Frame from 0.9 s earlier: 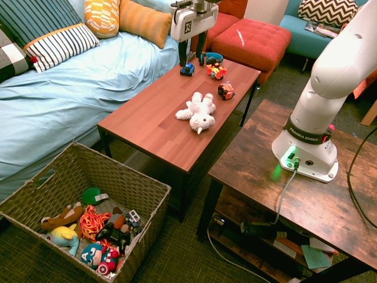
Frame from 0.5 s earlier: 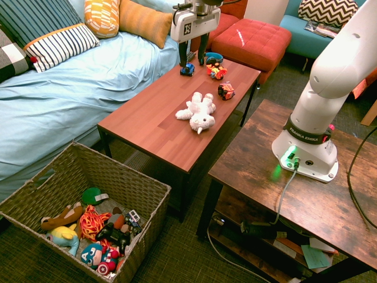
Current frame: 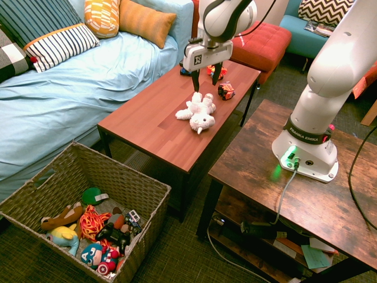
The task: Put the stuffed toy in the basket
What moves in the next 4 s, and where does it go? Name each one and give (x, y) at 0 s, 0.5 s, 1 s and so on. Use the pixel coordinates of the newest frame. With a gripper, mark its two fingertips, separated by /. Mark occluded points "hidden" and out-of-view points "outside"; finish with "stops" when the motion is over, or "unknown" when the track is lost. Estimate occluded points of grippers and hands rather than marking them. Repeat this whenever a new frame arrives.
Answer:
white stuffed unicorn: (199, 112) (199, 112) (198, 112) (197, 113) (189, 104) (163, 106) (137, 127) (119, 155) (103, 179)
robot gripper: (197, 92)/(214, 85) (197, 111)/(214, 105) (193, 115)/(209, 110) (194, 114)/(206, 110) (188, 105)/(197, 101) (163, 106)/(169, 101) (137, 127)/(143, 120) (119, 154)/(124, 146) (103, 177)/(108, 169)

